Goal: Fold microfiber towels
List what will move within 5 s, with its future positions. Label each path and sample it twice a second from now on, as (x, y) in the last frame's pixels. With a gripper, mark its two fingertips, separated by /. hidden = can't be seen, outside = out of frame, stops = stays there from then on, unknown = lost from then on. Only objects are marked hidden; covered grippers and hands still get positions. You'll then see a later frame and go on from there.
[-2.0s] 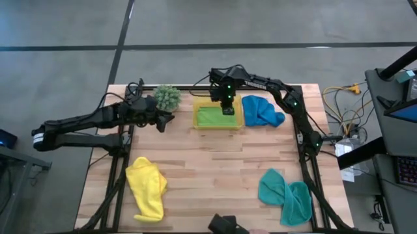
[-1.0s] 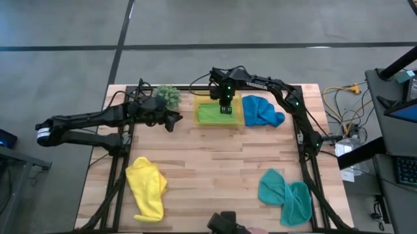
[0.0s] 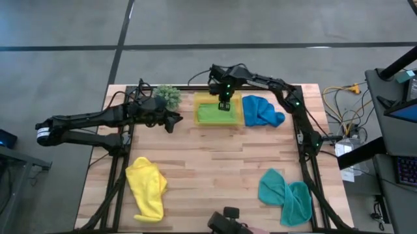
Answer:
blue microfiber towel: (261, 112) (261, 112) (261, 112) (261, 112) (261, 112) (261, 111) (258, 110) (255, 110) (252, 125) (244, 118) (231, 111)
robot's left gripper: (180, 115)/(183, 117) (182, 119)/(184, 122) (188, 107)/(189, 111) (190, 100)/(191, 105) (188, 103)/(188, 108) (188, 103)/(188, 108) (187, 100)/(188, 104) (187, 101)/(188, 106) (197, 113)/(197, 117) (222, 115)/(223, 121) (224, 105)/(227, 110)
robot's right gripper: (221, 101)/(221, 101) (244, 108)/(244, 108) (266, 112)/(266, 112) (271, 118)/(277, 121) (265, 123)/(268, 124) (273, 120)/(276, 122) (265, 120)/(269, 122) (256, 117)/(256, 117) (253, 114)/(253, 114) (251, 106)/(251, 106) (231, 95)/(231, 95)

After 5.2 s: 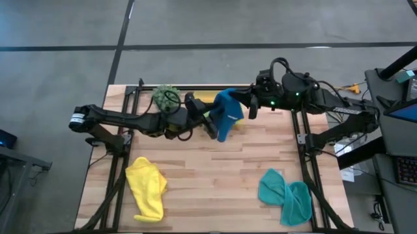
blue microfiber towel: (226, 113) (229, 111) (230, 112) (229, 114) (224, 116) (215, 123) (208, 130) (202, 133) (196, 136) (193, 135) (191, 137)
robot's left gripper: (220, 103)/(223, 107) (226, 105)/(228, 110) (229, 106)/(230, 111) (228, 109)/(228, 113) (218, 111)/(218, 111) (200, 120)/(200, 120) (194, 123)/(194, 123) (191, 121)/(191, 121) (189, 120)/(189, 120) (186, 122)/(186, 122) (186, 122)/(186, 122)
robot's right gripper: (229, 93)/(229, 93) (231, 95)/(231, 95) (230, 100)/(230, 100) (230, 101)/(230, 101) (231, 99)/(231, 99) (226, 108)/(227, 107) (221, 121)/(222, 111) (205, 121)/(207, 110) (192, 125)/(195, 115) stops

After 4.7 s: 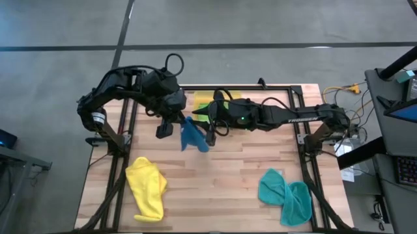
blue microfiber towel: (193, 135) (190, 138) (194, 136) (194, 135) (195, 134) (203, 130) (220, 121) (225, 167) (225, 203) (223, 201) (222, 186)
robot's left gripper: (186, 122)/(186, 122) (188, 122)/(188, 122) (187, 121)/(187, 121) (184, 120)/(184, 120) (183, 120)/(183, 120) (182, 107)/(182, 107) (184, 117)/(184, 117) (184, 164)/(184, 164) (184, 198)/(184, 198) (182, 185)/(182, 185) (191, 161)/(191, 161)
robot's right gripper: (191, 120)/(193, 112) (189, 125)/(190, 118) (190, 130)/(191, 126) (195, 134)/(196, 131) (201, 132)/(201, 132) (233, 118)/(233, 118) (251, 125)/(251, 125) (258, 162)/(258, 162) (259, 195)/(259, 195) (249, 187)/(249, 187) (245, 161)/(245, 161)

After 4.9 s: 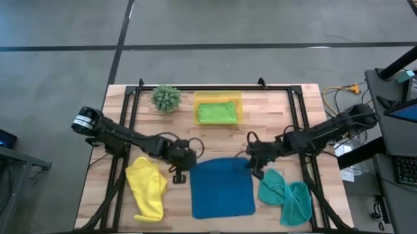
blue microfiber towel: (222, 188) (222, 177) (222, 166) (222, 160) (222, 160) (222, 160) (221, 160) (219, 162) (221, 163) (224, 164) (227, 164)
robot's left gripper: (190, 167)/(190, 167) (195, 145)/(195, 145) (192, 133)/(193, 137) (195, 153)/(194, 159) (198, 185)/(197, 191) (198, 184)/(197, 190) (195, 183)/(195, 189) (194, 187)/(194, 187) (195, 186)/(195, 186) (198, 186)/(198, 186) (200, 178)/(200, 178)
robot's right gripper: (245, 166)/(245, 166) (244, 146)/(244, 146) (244, 138)/(246, 136) (248, 164)/(248, 159) (251, 182)/(250, 176) (250, 184)/(248, 178) (250, 186)/(248, 180) (249, 188)/(247, 183) (254, 186)/(254, 186) (257, 193)/(257, 193) (255, 185)/(255, 185)

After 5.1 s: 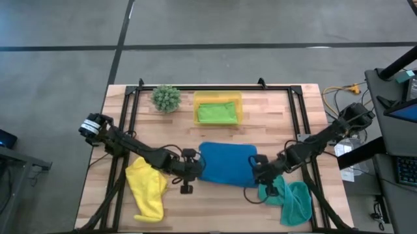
blue microfiber towel: (227, 164) (227, 162) (228, 160) (228, 159) (228, 158) (228, 157) (228, 157) (228, 157) (225, 169) (223, 175) (222, 174)
robot's left gripper: (199, 176)/(199, 176) (200, 166)/(200, 166) (202, 159)/(202, 159) (202, 153)/(202, 153) (202, 148)/(202, 148) (201, 145)/(201, 145) (201, 137)/(202, 141) (203, 149)/(203, 149) (200, 180)/(200, 180) (222, 181)/(222, 181) (240, 157)/(240, 157)
robot's right gripper: (255, 183)/(255, 183) (252, 175)/(252, 175) (252, 165)/(252, 165) (251, 157)/(251, 157) (252, 153)/(252, 153) (252, 150)/(252, 150) (251, 145)/(252, 141) (248, 154)/(248, 151) (250, 159)/(250, 158) (248, 162)/(248, 161) (249, 159)/(249, 158)

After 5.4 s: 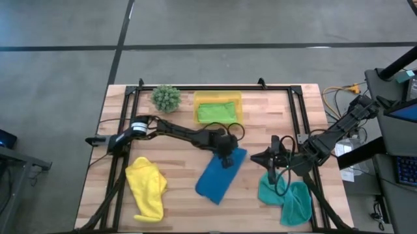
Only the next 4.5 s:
blue microfiber towel: (221, 174) (214, 164) stops
robot's left gripper: (230, 150)/(230, 150) (214, 137)/(214, 137) (199, 156)/(199, 156) (186, 185)/(185, 187) (197, 191)/(191, 200) (203, 182)/(197, 190) (203, 184)/(196, 192) (199, 189)/(194, 195) (198, 189)/(196, 191) (202, 189)/(202, 189)
robot's right gripper: (250, 159)/(251, 157) (251, 158)/(251, 157) (238, 169)/(238, 168) (223, 183)/(223, 182) (226, 181)/(226, 180) stops

